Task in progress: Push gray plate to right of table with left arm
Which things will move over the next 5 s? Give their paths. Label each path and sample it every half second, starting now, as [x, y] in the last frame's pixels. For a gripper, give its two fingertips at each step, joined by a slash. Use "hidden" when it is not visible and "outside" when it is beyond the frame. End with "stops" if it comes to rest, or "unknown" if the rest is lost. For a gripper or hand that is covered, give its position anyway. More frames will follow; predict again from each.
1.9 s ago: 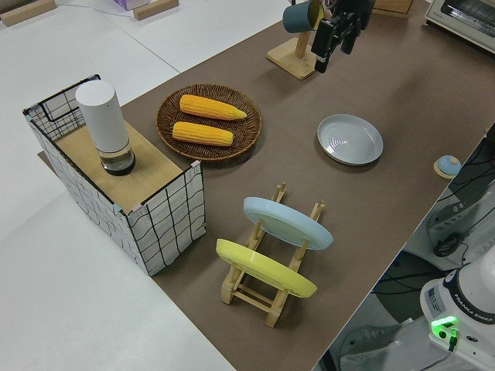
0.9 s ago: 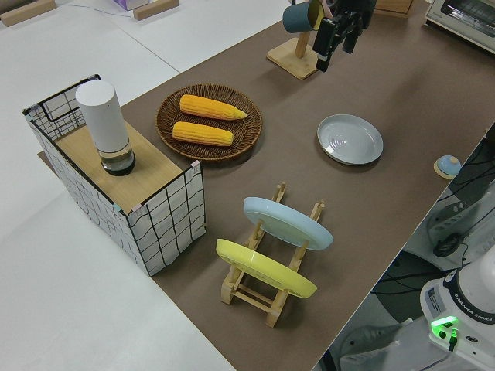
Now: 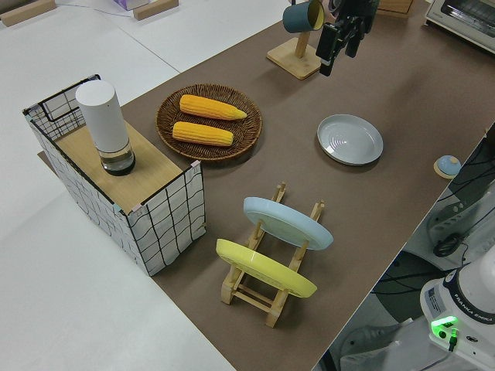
gray plate: [350, 140] [350, 140] [350, 140] [350, 140] [350, 140] [350, 140] [350, 140] [350, 140] [350, 140] [350, 140] [359, 131]
black robot gripper: [325, 74]/[350, 56] [326, 92]/[350, 73] [328, 110]/[350, 91] [329, 126]/[350, 107] [330, 139]/[350, 119] [331, 151]/[350, 130] [330, 157]/[350, 136] [330, 164]/[350, 142] [331, 166]/[347, 149] [335, 162]/[341, 155] [345, 151]/[349, 147]

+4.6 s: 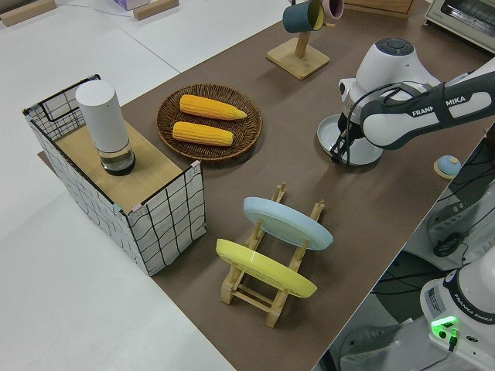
gray plate: [350, 140] [362, 128] [373, 117] [385, 105] [400, 92] [413, 81] [420, 75] [424, 73] stops
black robot gripper: [336, 162]/[340, 156] [348, 149]/[352, 144] [359, 136]/[363, 132] [372, 123]/[375, 120] [389, 109]/[392, 106] [402, 98]/[405, 95] [409, 92]/[413, 87] [411, 92]/[420, 83] [409, 91]/[421, 79] [400, 88]/[414, 74] [392, 85]/[407, 70]

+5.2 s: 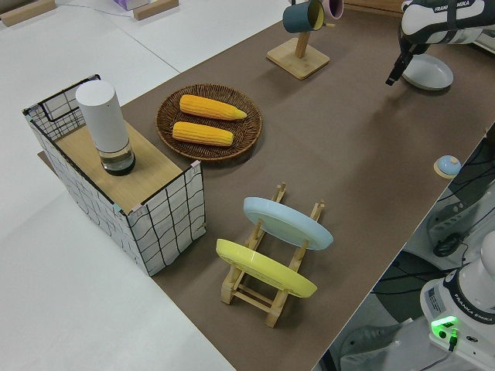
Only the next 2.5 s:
black robot gripper: [388, 83]/[405, 68] [367, 85]/[385, 68] [345, 86]/[365, 69] [326, 85]/[348, 67] [315, 76]/[341, 58] [307, 70]/[336, 53]

